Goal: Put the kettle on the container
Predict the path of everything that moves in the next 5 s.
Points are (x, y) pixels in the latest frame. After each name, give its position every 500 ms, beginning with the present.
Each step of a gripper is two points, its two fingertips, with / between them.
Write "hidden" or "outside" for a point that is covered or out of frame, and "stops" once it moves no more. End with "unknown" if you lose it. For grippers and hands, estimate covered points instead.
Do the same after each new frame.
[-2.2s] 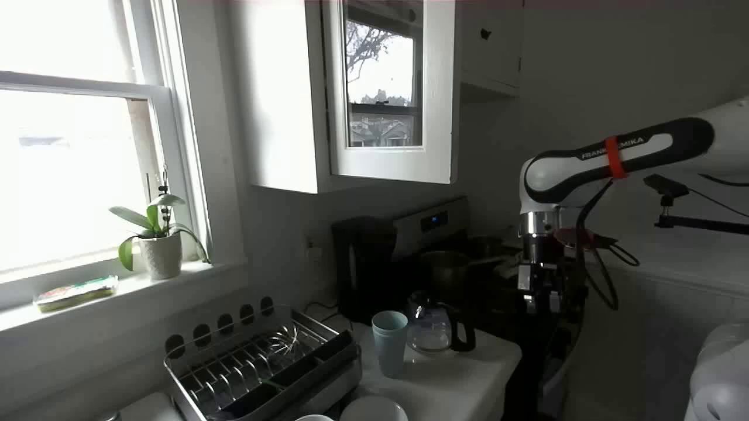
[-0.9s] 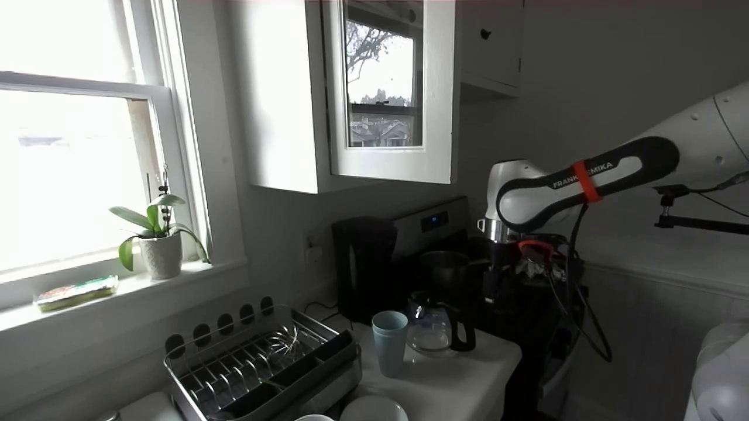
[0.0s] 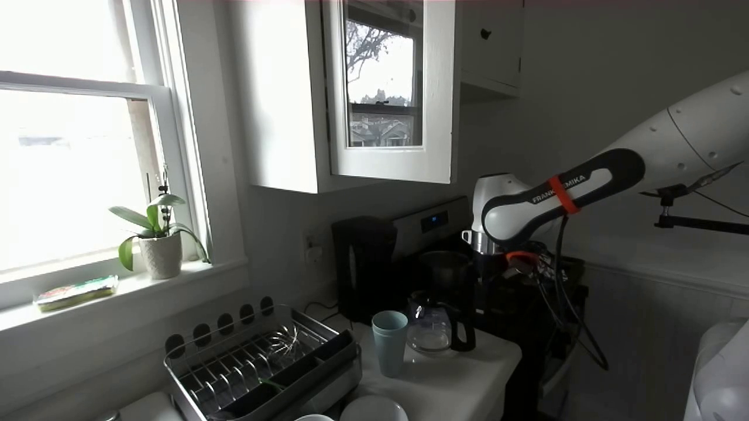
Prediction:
gripper: (488, 304)/(479, 319) (479, 302)/(469, 317) (473, 308)/(461, 322) (464, 308)/(453, 321) (459, 311)/(451, 320) (460, 316)/(452, 326) (459, 321)/(453, 328) (457, 328)/(457, 328) (459, 327)/(458, 329) (460, 325)/(460, 325) (456, 316)/(456, 316)

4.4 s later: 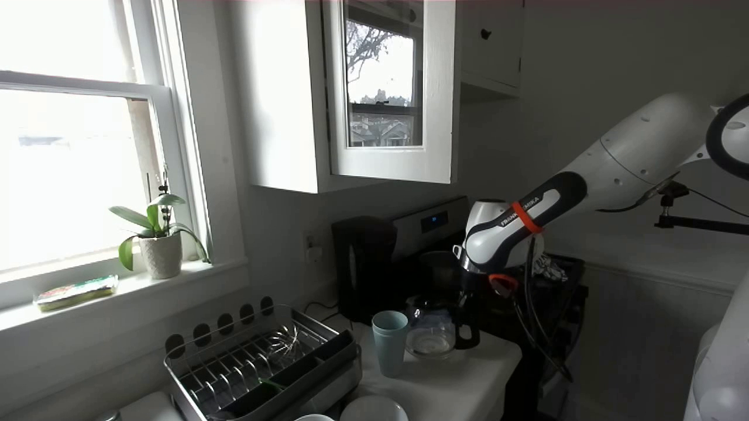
glass coffee carafe with black handle: (438, 327) (436, 324) (434, 322) (433, 322) (434, 322) (434, 322) (434, 322) (433, 323) (432, 320) (430, 315) (428, 307)
gripper: (460, 326)/(460, 326) (457, 319)/(457, 319) (453, 310)/(453, 310) (454, 312)/(454, 312) (459, 311)/(452, 319) (459, 303)/(448, 317) (451, 305)/(448, 316) (449, 308)/(449, 314) (449, 308)/(448, 314) (447, 304)/(446, 309) (446, 297)/(445, 302)

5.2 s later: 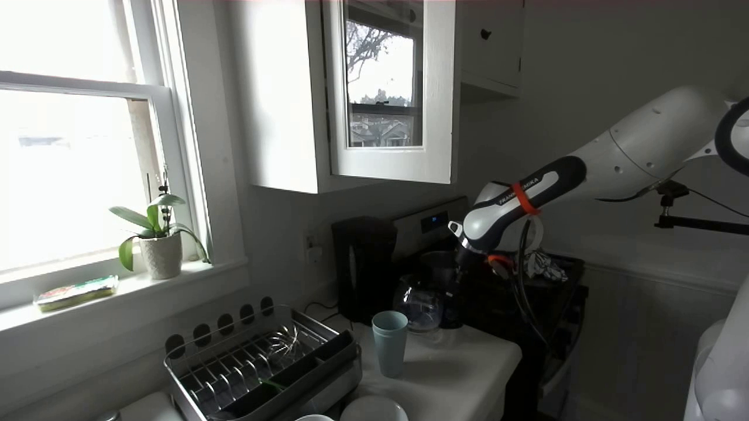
glass coffee carafe with black handle: (426, 304) (420, 299) (414, 295) (409, 295) (400, 293) (395, 292) stops
gripper: (446, 294)/(444, 299) (441, 285)/(440, 290) (436, 281)/(434, 286) (430, 281)/(428, 286) (421, 280)/(418, 284) (411, 277)/(408, 281) stops

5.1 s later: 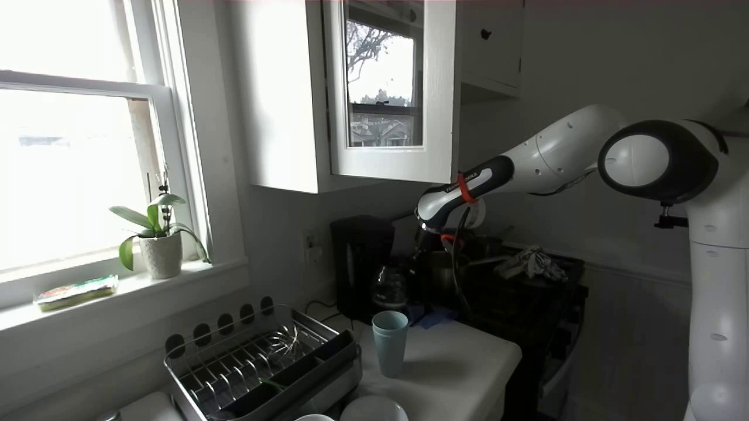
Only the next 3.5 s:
gripper: (414, 275)/(410, 278) (408, 273)/(403, 276) (401, 271)/(397, 274) (401, 266)/(391, 273) (406, 268)/(393, 275) (410, 263)/(397, 270) (420, 259)/(407, 263) (436, 252)/(425, 257)

